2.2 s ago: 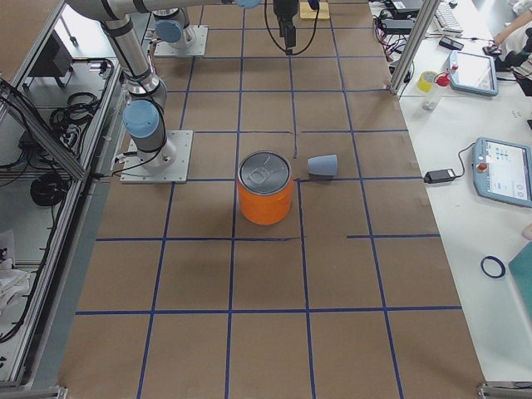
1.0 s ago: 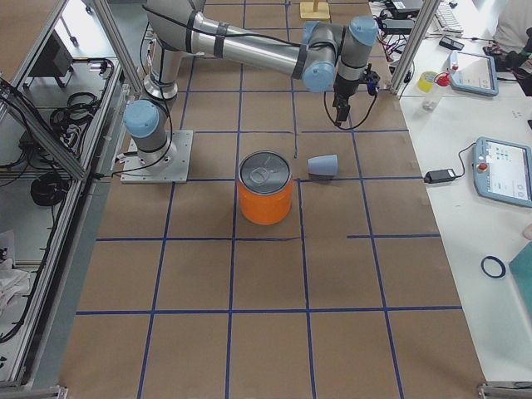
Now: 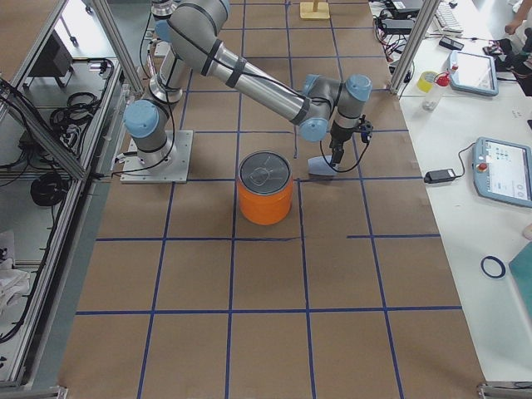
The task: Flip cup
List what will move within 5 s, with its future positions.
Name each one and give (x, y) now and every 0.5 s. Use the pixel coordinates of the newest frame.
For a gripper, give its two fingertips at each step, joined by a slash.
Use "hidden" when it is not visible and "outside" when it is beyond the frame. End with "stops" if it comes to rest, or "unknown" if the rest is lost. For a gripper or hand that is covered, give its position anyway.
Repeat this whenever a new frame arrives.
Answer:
light blue cup: (322, 165) (322, 165) (322, 165) (320, 139) (317, 107) (312, 89) (305, 82) (299, 76) stops
left gripper: (333, 169)/(333, 159) (332, 170)/(332, 161) (331, 172)/(331, 163) (330, 143)/(327, 135) (328, 106)/(323, 100) (322, 86)/(315, 83) (312, 78)/(305, 76) (304, 71)/(295, 71) (305, 71)/(291, 71) (307, 68)/(290, 68) (305, 69)/(291, 67)

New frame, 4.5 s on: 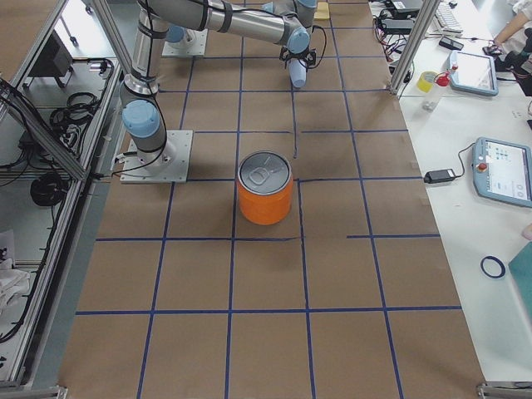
light blue cup: (298, 73) (298, 73) (299, 73) (299, 73) (299, 73) (299, 73) (300, 72) (305, 62) (314, 40) (319, 23) (316, 26)
left gripper: (307, 68)/(290, 68) (305, 69)/(291, 66) (302, 69)/(291, 64) (293, 62)/(287, 58) (286, 57)/(284, 52) stops
right gripper: outside outside outside outside (303, 49)/(303, 45) (304, 61)/(303, 56) (306, 67)/(305, 62) (311, 58)/(311, 54) (319, 39)/(318, 34) (324, 24)/(323, 19) (321, 26)/(320, 21)

